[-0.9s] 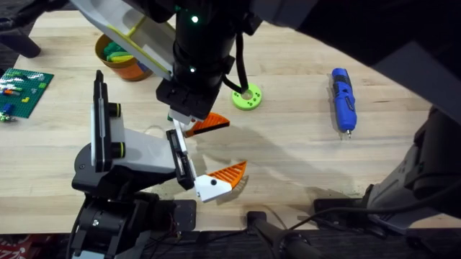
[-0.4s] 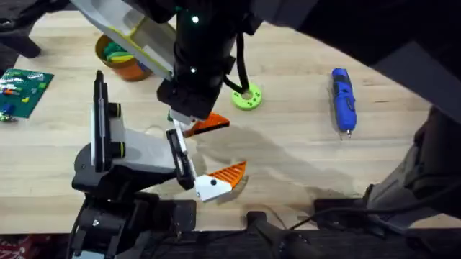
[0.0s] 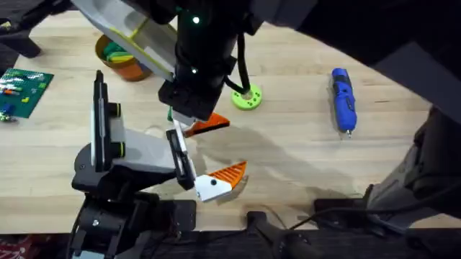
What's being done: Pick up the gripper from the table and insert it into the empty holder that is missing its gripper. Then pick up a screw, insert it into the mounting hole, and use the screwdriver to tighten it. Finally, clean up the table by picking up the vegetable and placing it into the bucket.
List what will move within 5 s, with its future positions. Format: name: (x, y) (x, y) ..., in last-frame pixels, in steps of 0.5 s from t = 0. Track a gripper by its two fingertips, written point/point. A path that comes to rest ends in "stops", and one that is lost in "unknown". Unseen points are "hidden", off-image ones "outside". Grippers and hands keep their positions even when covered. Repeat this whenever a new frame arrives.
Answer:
orange ribbed gripper finger: (207, 124) (207, 124) (206, 124) (206, 124) (206, 123) (206, 123) (206, 123) (204, 122) (199, 117) (195, 112) (192, 109)
left gripper: (230, 123)/(246, 162) (230, 123)/(246, 162) (229, 123)/(246, 160) (229, 122)/(246, 159) (229, 122)/(246, 159) (229, 122)/(246, 160) (229, 122)/(246, 159) (227, 120)/(246, 157) (221, 113)/(242, 147) (214, 106)/(238, 137) (210, 102)/(236, 131)
right gripper: (183, 127)/(190, 129) (182, 127)/(189, 129) (181, 128)/(189, 130) (179, 128)/(186, 130) (177, 127)/(184, 130) (173, 127)/(181, 130) (169, 127)/(179, 131) (170, 124)/(181, 129) (192, 109)/(201, 116) (214, 94)/(222, 102) (227, 85)/(235, 94)

